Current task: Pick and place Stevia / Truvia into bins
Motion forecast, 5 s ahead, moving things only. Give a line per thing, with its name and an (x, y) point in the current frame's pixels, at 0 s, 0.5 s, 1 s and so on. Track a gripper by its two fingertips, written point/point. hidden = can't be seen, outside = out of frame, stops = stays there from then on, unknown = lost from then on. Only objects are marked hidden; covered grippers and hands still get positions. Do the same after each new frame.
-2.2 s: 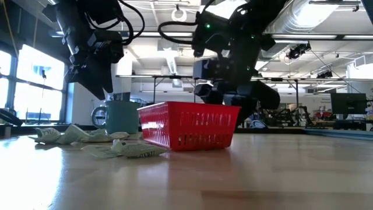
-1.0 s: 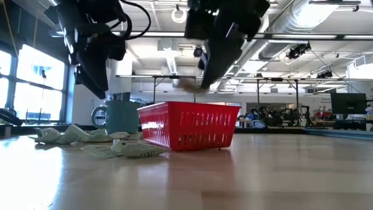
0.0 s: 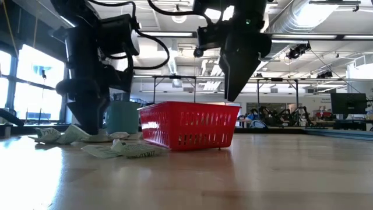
green and white sweetener packet: (94, 135) (115, 91) (159, 89) hidden hidden hidden hidden hidden hidden hidden hidden
robot's left gripper: (95, 144)/(91, 146) (124, 94)/(124, 94) (171, 91)/(173, 83) (99, 91)/(100, 81) (50, 109)/(51, 102) (47, 131)/(60, 123) (40, 132)/(49, 129) (47, 132)/(56, 128) (44, 145)/(50, 143) (100, 103)/(101, 103) (179, 73)/(180, 72)
robot's right gripper: (230, 100)/(226, 100) (253, 96)/(251, 96) (252, 93)/(249, 95) (241, 92)/(235, 93) (207, 98)/(209, 101) (210, 100)/(213, 102) (210, 101)/(213, 102) (210, 100)/(213, 101) (211, 101)/(214, 102) (223, 103)/(223, 102) (268, 105)/(268, 104)

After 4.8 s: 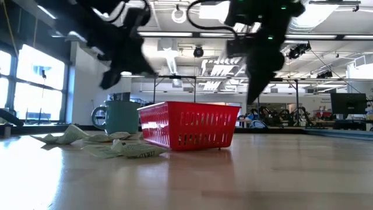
green and white sweetener packet: (45, 139) (45, 139) (45, 139) (45, 139) (45, 138) (44, 137) (83, 114) (160, 72) hidden hidden hidden
green and white sweetener packet: (72, 135) (72, 135) (72, 135) (72, 135) (66, 136) stops
robot's left gripper: (157, 77)/(157, 77) (179, 98)/(184, 93) (79, 90)/(85, 84) (26, 129)/(41, 128) (45, 139)/(58, 139) (44, 145)/(47, 145) (84, 115)/(84, 115) (171, 84)/(171, 84) (148, 91)/(159, 75) (83, 51)/(95, 40) (74, 50)/(85, 40)
robot's right gripper: (247, 104)/(246, 102) (266, 104)/(265, 105) (261, 100)/(253, 101) (254, 107)/(251, 111) (250, 111)/(252, 114) (251, 111)/(254, 115) (246, 103)/(253, 104) (256, 94)/(263, 95) (238, 93)/(240, 98) (196, 116)/(191, 113) (177, 127)/(170, 123)

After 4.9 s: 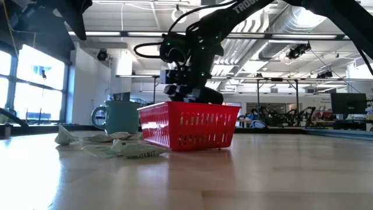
robot's left gripper: (74, 49)/(85, 40) (72, 51)/(83, 42) (73, 51)/(83, 42) (74, 50)/(84, 42) (73, 51)/(83, 43) (74, 51)/(84, 43) (72, 52)/(82, 44) (72, 53)/(78, 46) (68, 53)/(73, 46) (70, 77)/(75, 71) (90, 78)/(97, 71)
robot's right gripper: (182, 129)/(174, 125) (175, 137)/(166, 132) (174, 136)/(168, 132) (169, 126)/(167, 125) (167, 131)/(163, 129) (166, 136)/(164, 135) (158, 117)/(158, 117) (191, 93)/(191, 93) (184, 102)/(183, 104) (204, 85)/(205, 85) (175, 117)/(177, 115)

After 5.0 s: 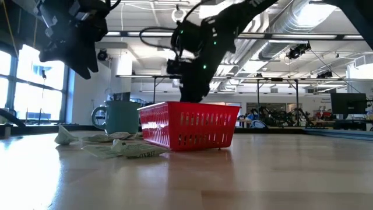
robot's left gripper: (90, 78)/(97, 71) (92, 81)/(101, 75) (89, 82)/(98, 76) (84, 84)/(91, 78) (59, 82)/(62, 76) outside outside outside (1, 145)/(1, 145) (155, 78)/(155, 78) (159, 96)/(167, 84)
robot's right gripper: (175, 117)/(177, 115) (173, 139)/(175, 137) (177, 139)/(178, 138) (171, 97)/(171, 97) (170, 98)/(170, 101) (213, 108)/(214, 102) (239, 106)/(236, 94) (232, 80)/(231, 69) (240, 41)/(247, 33) (294, 59)/(298, 52) (275, 72)/(279, 69)

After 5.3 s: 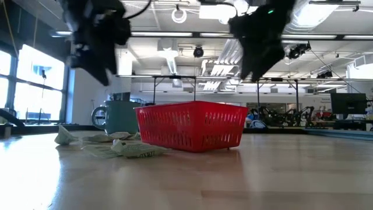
pale sweetener packet: (138, 136) (138, 136) (138, 136) (138, 136) (138, 136) (138, 136) (138, 136) hidden hidden (180, 59) hidden
robot's left gripper: (110, 85)/(119, 74) (134, 99)/(132, 99) (157, 122)/(149, 125) (159, 133)/(155, 136) (174, 87)/(174, 87) (174, 79)/(174, 78) (146, 92)/(153, 89) (143, 129)/(150, 131) (152, 129)/(152, 129) (179, 66)/(179, 65) (177, 82)/(183, 77)
robot's right gripper: (246, 80)/(254, 82) (232, 77)/(240, 81) (239, 72)/(251, 76) (240, 73)/(252, 75) (251, 74)/(260, 75) (263, 78)/(267, 78) (264, 79)/(267, 77) (258, 79)/(265, 78) (258, 79)/(266, 78) (271, 74)/(272, 75) (274, 67)/(269, 71)

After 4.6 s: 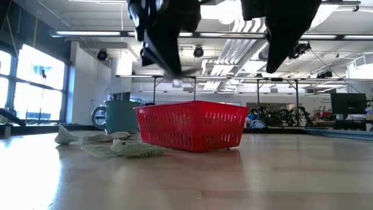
pale sweetener packet: (119, 135) (119, 135) (119, 135) (119, 135) (118, 136) (117, 136) (117, 136) (117, 136) (124, 124) (141, 96) (161, 65)
robot's left gripper: (181, 77)/(182, 75) (173, 84)/(182, 76) (114, 107)/(119, 108) (119, 125)/(124, 125) (117, 138)/(121, 138) (116, 138)/(121, 139) (118, 139)/(121, 139) (121, 139)/(122, 139) (130, 122)/(130, 122) (129, 112)/(129, 112) (165, 66)/(165, 65)
robot's right gripper: (270, 72)/(270, 75) (276, 66)/(271, 71) (285, 61)/(275, 66) (304, 61)/(291, 65) (301, 24)/(302, 52) outside outside (296, 2)/(277, 32) (297, 52)/(287, 81) (304, 52)/(292, 81) (313, 19)/(295, 52)

